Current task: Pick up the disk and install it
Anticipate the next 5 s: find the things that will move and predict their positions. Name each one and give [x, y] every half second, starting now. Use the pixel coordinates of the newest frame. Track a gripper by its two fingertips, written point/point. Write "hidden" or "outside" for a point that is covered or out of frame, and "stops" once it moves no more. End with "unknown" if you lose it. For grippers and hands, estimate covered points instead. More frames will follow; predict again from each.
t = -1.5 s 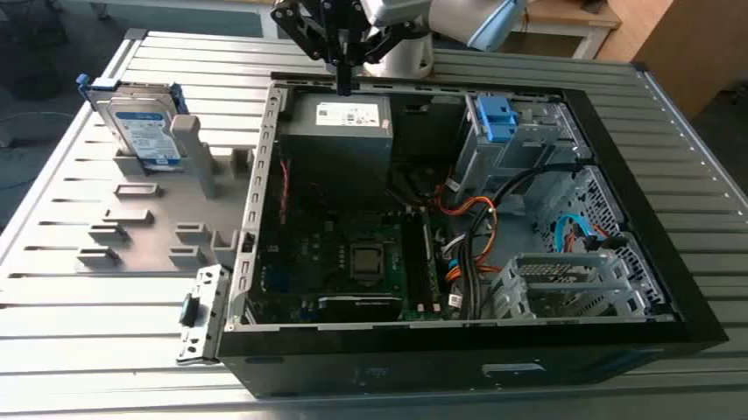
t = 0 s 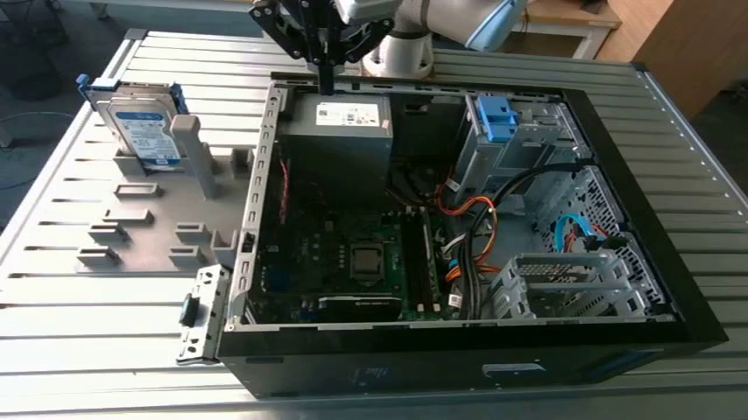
gripper: [330, 86]/[330, 86] [320, 85]/[319, 85] [310, 85]/[310, 85] [302, 85]/[302, 85] [296, 84]/[295, 84] [288, 84]/[288, 84] [281, 84]/[281, 84] [274, 84]/[274, 84] [268, 83]/[267, 83] [262, 83]/[261, 83] [255, 83]/[254, 83]

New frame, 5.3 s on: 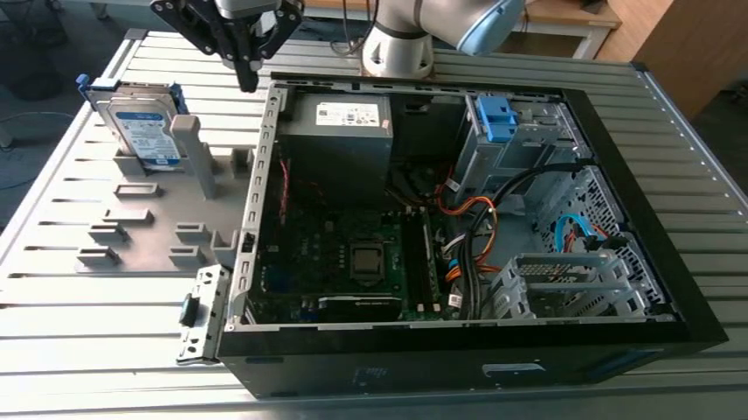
gripper: [250, 83]/[249, 83] [242, 82]/[241, 82] [235, 82]/[234, 82] [227, 82]/[227, 82] [221, 82]/[220, 81] [214, 81]/[213, 81] [207, 81]/[207, 81] [201, 81]/[200, 81] [193, 81]/[193, 81] [186, 80]/[185, 80] [179, 80]/[179, 80]

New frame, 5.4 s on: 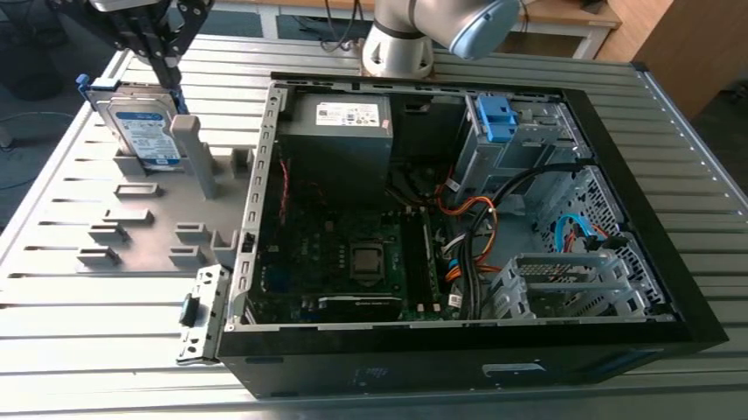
gripper: [173, 80]/[172, 80] [164, 79]/[163, 79] [155, 79]/[155, 79] [147, 79]/[146, 79] [139, 79]/[139, 78] [131, 78]/[131, 78] [124, 78]/[123, 78] [115, 78]/[114, 78] [108, 78]/[107, 77] stops

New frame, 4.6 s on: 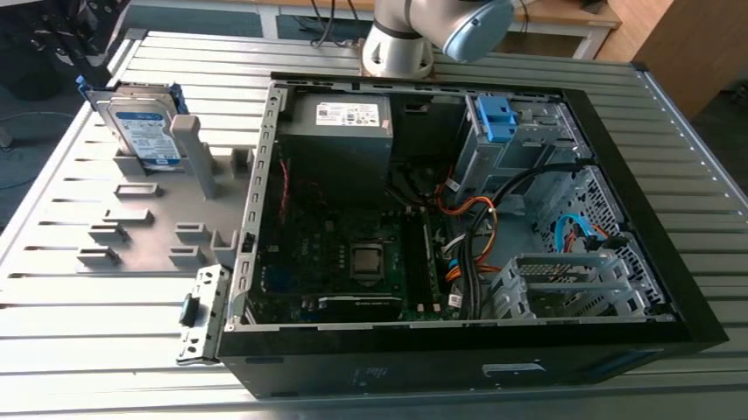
gripper: [101, 79]/[100, 79] [106, 81]/[105, 81] [112, 84]/[111, 84] stops

